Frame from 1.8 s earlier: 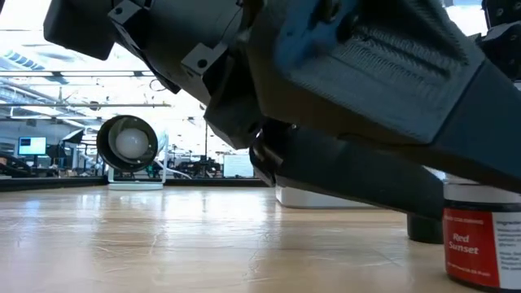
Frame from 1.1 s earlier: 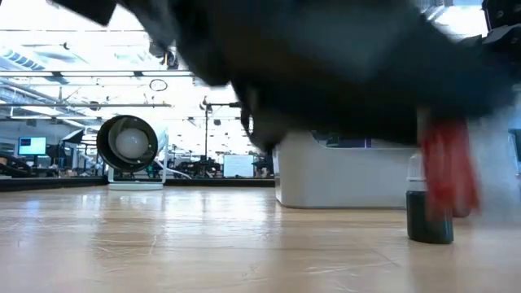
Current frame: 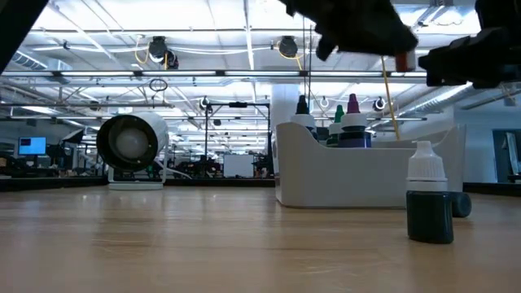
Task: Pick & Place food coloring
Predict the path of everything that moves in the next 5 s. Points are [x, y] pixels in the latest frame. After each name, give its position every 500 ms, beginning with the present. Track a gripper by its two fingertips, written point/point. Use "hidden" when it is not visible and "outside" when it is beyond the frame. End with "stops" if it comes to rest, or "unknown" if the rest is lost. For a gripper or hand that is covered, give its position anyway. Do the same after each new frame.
red-labeled food coloring bottle: [405, 54] [424, 79] [406, 94] [407, 76] [408, 86] [418, 82] [430, 73] [421, 48] [411, 50] [407, 91] [407, 111]
robot's left gripper: [407, 52]/[413, 47] [430, 73]/[437, 69] [409, 91]/[417, 89] [408, 75]/[419, 71] [402, 76]/[415, 73] [409, 85]/[422, 83] [423, 89]/[437, 87] outside [419, 71]/[418, 69] [415, 100]/[414, 101] [414, 112]/[415, 112]
robot's right gripper: [424, 69]/[424, 69] [418, 37]/[418, 37] [425, 31]/[425, 31] [425, 31]/[425, 31] [425, 31]/[425, 31] [425, 32]/[425, 32] [425, 32]/[425, 32] [425, 31]/[425, 31] [425, 20]/[425, 20] [426, 14]/[426, 14] [426, 11]/[426, 11]

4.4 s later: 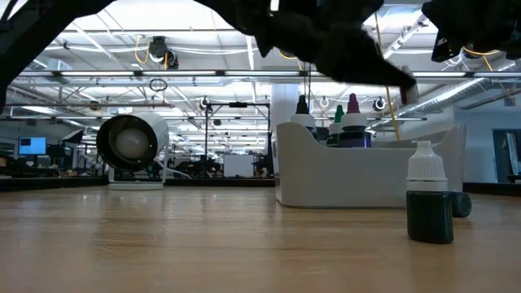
red-labeled food coloring bottle: [407, 87] [407, 107] [407, 127] hidden hidden hidden hidden hidden hidden hidden hidden
robot's left gripper: [416, 85]/[415, 85] [413, 104]/[413, 104] [417, 122]/[418, 122] [416, 113]/[422, 112] outside [153, 8]/[152, 7] [158, 36]/[158, 35] [156, 30]/[155, 29] [156, 32]/[155, 32] stops
robot's right gripper: [426, 15]/[426, 15] [426, 11]/[426, 11] [426, 8]/[426, 8] [426, 8]/[426, 8] outside outside outside outside [427, 12]/[351, 40] [455, 108]/[390, 114] [444, 128]/[385, 130]

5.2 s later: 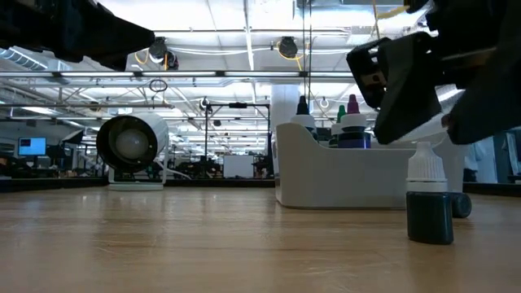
dark green bottle with white cap: [428, 194] [428, 194] [428, 194] [428, 194] [428, 194] [428, 194] [428, 194] [428, 194] [428, 194] [428, 181] [424, 115]
robot's right gripper: [442, 133]/[385, 133] [437, 107]/[378, 113] [452, 103]/[388, 110] [480, 96]/[405, 105] [470, 63]/[396, 81] [504, 54]/[415, 76] [417, 97]/[365, 100] [449, 138]/[389, 137] [452, 147]/[393, 146] [439, 176]/[384, 171] [435, 175]/[392, 172]

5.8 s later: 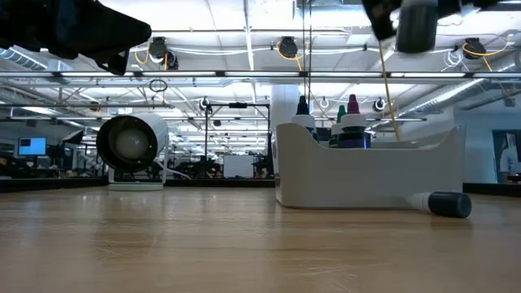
dark green bottle with white cap: [418, 10] hidden [444, 23] [431, 40] [409, 88] [395, 131] [390, 150] hidden hidden hidden hidden
robot's right gripper: outside outside outside [443, 4]/[434, 12] [386, 66]/[384, 68] [381, 119]/[380, 120] [387, 144]/[387, 144] [385, 146]/[384, 146] [384, 146]/[384, 146] [385, 145]/[383, 146] [373, 83]/[370, 87]

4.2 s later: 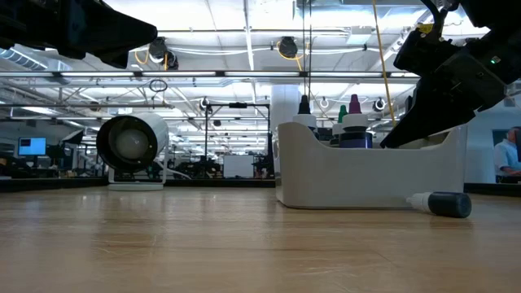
robot's left gripper: [159, 32]/[158, 31] [159, 32]/[158, 31] [158, 32]/[158, 32] [162, 53]/[161, 53] outside outside outside outside outside outside outside
robot's right gripper: [385, 146]/[384, 146] [385, 145]/[384, 146] [386, 57]/[385, 58] [434, 61]/[434, 61] [439, 66]/[439, 66] [440, 58]/[439, 58] stops

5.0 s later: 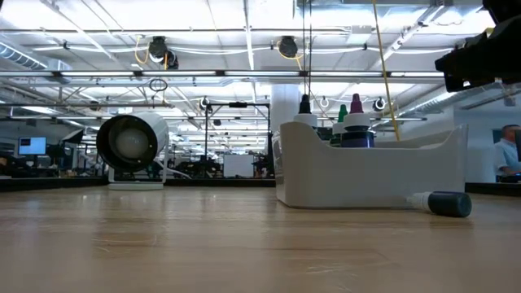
orange food coloring bottle: hidden [447, 20] [405, 65] [385, 90] [376, 94] [374, 103] [384, 120] hidden hidden hidden hidden
robot's left gripper: outside outside [405, 51]/[410, 49] [384, 92]/[386, 91] [366, 87]/[364, 86] [382, 102]/[380, 102] [391, 114]/[390, 115] [394, 112]/[392, 113] [393, 82]/[391, 81] outside [183, 36]/[183, 35]
robot's right gripper: [439, 60]/[439, 60] [439, 60]/[439, 60] [439, 60]/[439, 60] [440, 60]/[440, 60] [440, 60]/[440, 60] [439, 60]/[439, 60] [439, 60]/[439, 60] [439, 59]/[439, 59] [439, 60]/[439, 60] [447, 57]/[447, 57] outside

